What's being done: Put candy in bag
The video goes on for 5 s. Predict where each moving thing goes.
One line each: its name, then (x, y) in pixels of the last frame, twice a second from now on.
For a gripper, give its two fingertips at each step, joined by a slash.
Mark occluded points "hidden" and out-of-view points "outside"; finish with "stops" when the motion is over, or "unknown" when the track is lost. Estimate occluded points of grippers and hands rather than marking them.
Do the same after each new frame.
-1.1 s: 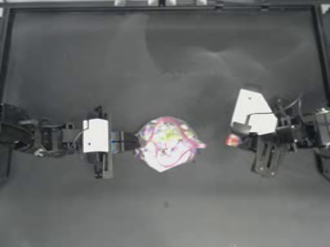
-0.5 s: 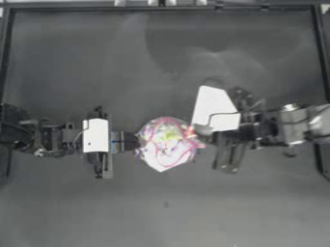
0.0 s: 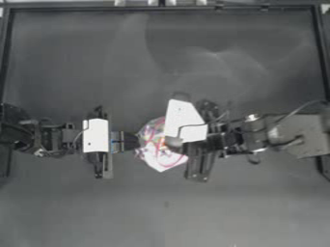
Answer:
red wrapped candy: (166, 141) (159, 147) stops
left gripper: (148, 141)/(148, 143) (148, 141)/(148, 143) (148, 141)/(148, 143) (148, 141)/(148, 143) (147, 141)/(147, 143) (146, 142)/(146, 144) (145, 142)/(145, 144) (143, 140)/(143, 142) (141, 138)/(141, 140) (139, 137)/(139, 139) (138, 132)/(138, 147)
right gripper: (166, 138)/(164, 144) (160, 144)/(159, 150) (160, 138)/(158, 150) (163, 132)/(159, 151) (173, 126)/(169, 146) (183, 120)/(178, 141) (193, 116)/(187, 140) (197, 115)/(191, 140) (201, 115)/(195, 141) stops

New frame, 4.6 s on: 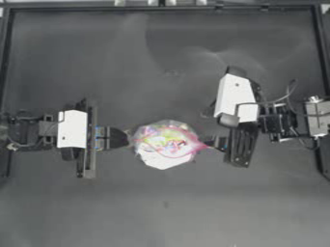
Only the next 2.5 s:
left gripper: (139, 137)/(139, 139) (138, 130)/(138, 149) (129, 127)/(129, 150) (120, 124)/(119, 151) (109, 121)/(108, 152) (96, 120)/(95, 151)
right gripper: (202, 115)/(196, 142) (201, 115)/(196, 142) (209, 117)/(205, 143) (217, 118)/(213, 143) (226, 119)/(223, 144) (236, 119)/(234, 143)

